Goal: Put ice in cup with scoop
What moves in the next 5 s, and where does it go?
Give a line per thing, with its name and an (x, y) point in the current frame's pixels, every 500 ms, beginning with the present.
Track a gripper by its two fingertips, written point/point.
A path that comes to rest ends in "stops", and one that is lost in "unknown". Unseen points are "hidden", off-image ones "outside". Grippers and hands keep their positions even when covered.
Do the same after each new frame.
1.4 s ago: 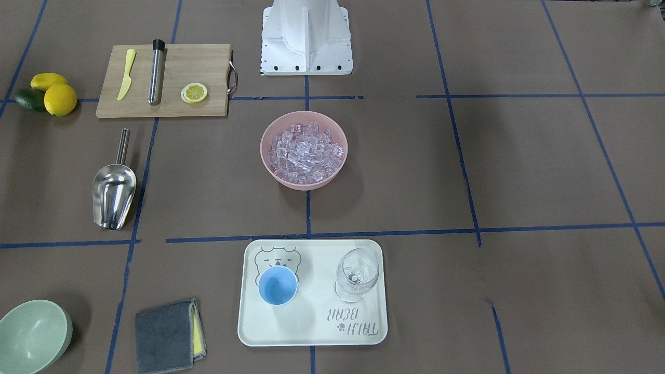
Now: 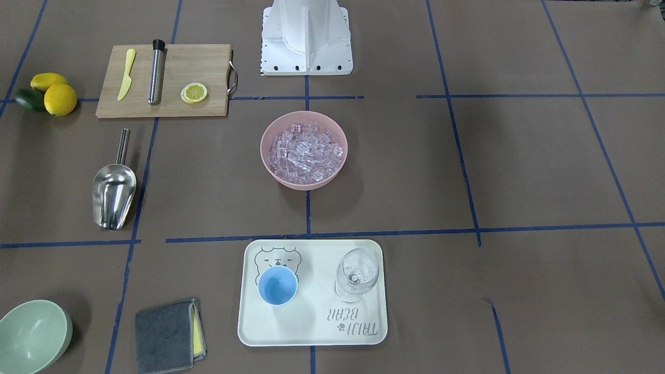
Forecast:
robot's left gripper: outside outside (621, 161)/(585, 139) (491, 169)/(464, 138) (415, 163)/(397, 131) (382, 164)/(368, 133) (378, 167)/(365, 137) (367, 168)/(360, 138) (361, 166)/(357, 136) stops
robot's right gripper: outside outside outside outside outside (29, 133)/outside (97, 129)/(60, 132) (128, 127)/(93, 128) (138, 132)/(103, 129) (143, 140)/(108, 137) (144, 144)/(111, 141)

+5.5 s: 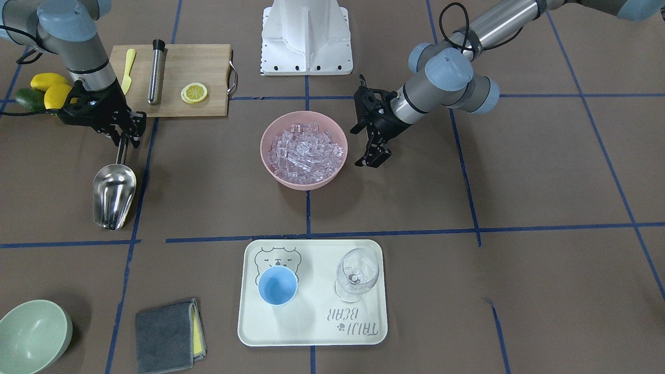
metal scoop: (114, 190) (114, 183) (116, 176) (139, 167) (176, 147) (213, 127) (251, 107) (266, 103) (268, 103) (269, 104) (273, 107)
robot's right gripper: (138, 146)/(120, 144) (131, 144)/(122, 143) (128, 129)/(120, 130) (141, 117)/(133, 120) (180, 104)/(171, 108) (193, 76)/(184, 81) (211, 65)/(205, 71) (225, 64)/(219, 70) (223, 53)/(218, 59) (234, 57)/(229, 63) (240, 65)/(236, 72)

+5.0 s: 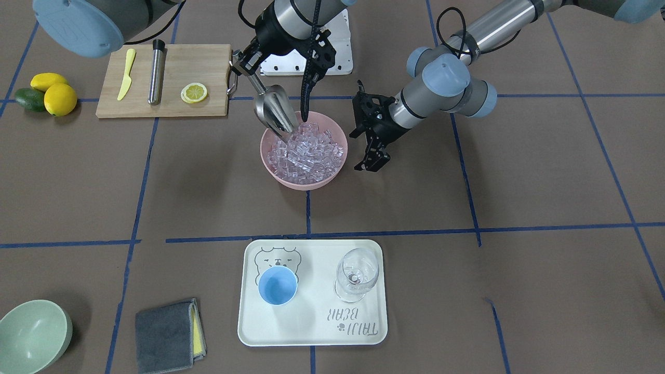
metal scoop: (273, 107) (277, 116) (282, 125) (284, 132) (284, 137) (286, 142) stops
robot's right gripper: (240, 65)/(236, 72) (240, 72)/(236, 79) (249, 86)/(245, 93) (251, 97)/(247, 104) (245, 107)/(241, 114) (240, 114)/(235, 121) (242, 120)/(238, 127) (240, 124)/(236, 131) stops

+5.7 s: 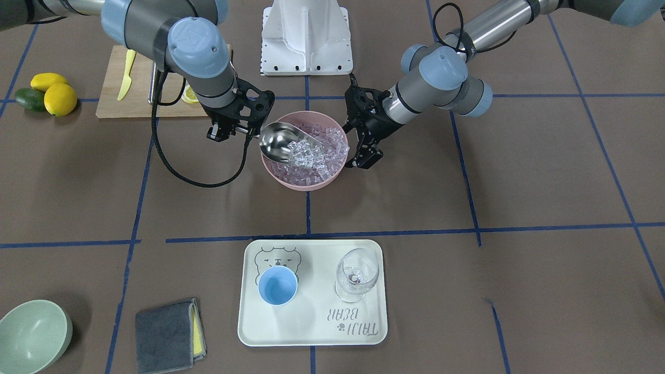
metal scoop: (286, 143) (283, 140) (280, 137) (270, 149) (260, 160) (261, 184) (264, 210) (265, 234) (258, 232) (261, 234) (265, 236)
clear ice cubes: (303, 153) (301, 149) (297, 147) (287, 162) (276, 176) (274, 200) (274, 226) (272, 250) (263, 246) (266, 248) (269, 250)
robot's left gripper: (346, 166)/(340, 135) (345, 166)/(340, 135) (345, 166)/(339, 135) (347, 167)/(341, 136) (350, 168)/(344, 137) (356, 170)/(349, 139) (362, 170)/(354, 139) stops
robot's right gripper: (236, 124)/(233, 132) (232, 124)/(229, 131) (229, 119)/(226, 127) (226, 121)/(221, 128) (224, 125)/(217, 131) (231, 137)/(223, 142) (241, 158)/(232, 162) (252, 168)/(242, 171) (248, 165)/(238, 168) (255, 166)/(245, 169) (258, 167)/(247, 169)

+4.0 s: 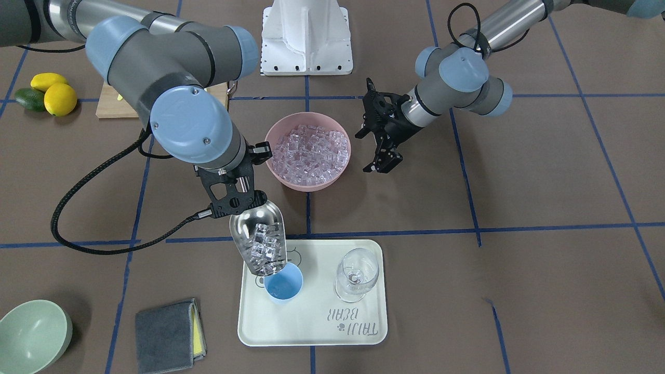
metal scoop: (258, 232) (261, 234) (265, 235) (266, 230) (268, 232) (254, 226) (228, 212) (199, 199) (136, 192) (80, 187) (59, 188)
clear ice cubes: (263, 246) (266, 248) (269, 250) (271, 245) (277, 269) (280, 285) stops
robot's left gripper: (365, 171)/(357, 140) (364, 170)/(357, 139) (364, 170)/(357, 139) (363, 170)/(356, 138) (363, 169)/(356, 138) (363, 169)/(356, 138) (363, 169)/(356, 138) (381, 178)/(371, 147) (456, 203)/(434, 173) (557, 199)/(523, 175) (657, 187)/(610, 172)
robot's right gripper: (248, 165)/(238, 168) (255, 166)/(246, 169) (258, 167)/(247, 169) (256, 158)/(246, 160) (257, 157)/(247, 160) (260, 161)/(249, 163) (251, 152)/(240, 155) (198, 130)/(187, 132) (131, 126)/(120, 127) (92, 127)/(81, 128) (75, 132)/(64, 132)

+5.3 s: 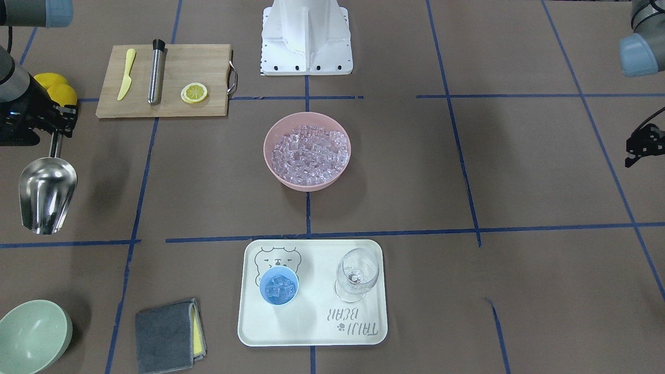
metal scoop: (48, 188) (69, 186) (91, 183) (102, 181) (108, 180) stops
robot's left gripper: outside/(628, 164) outside/(632, 159) outside/(631, 158) outside/(632, 158) outside/(632, 157) outside/(632, 157) outside/(632, 157) outside/(638, 157) outside outside outside
robot's right gripper: (71, 134)/(60, 134) (91, 131)/(82, 130) (114, 135)/(106, 134) (119, 135)/(110, 134) (123, 132)/(115, 132) (127, 134)/(117, 134) (129, 134)/(116, 134) (133, 132)/(96, 132) (79, 141)/(39, 137) outside outside

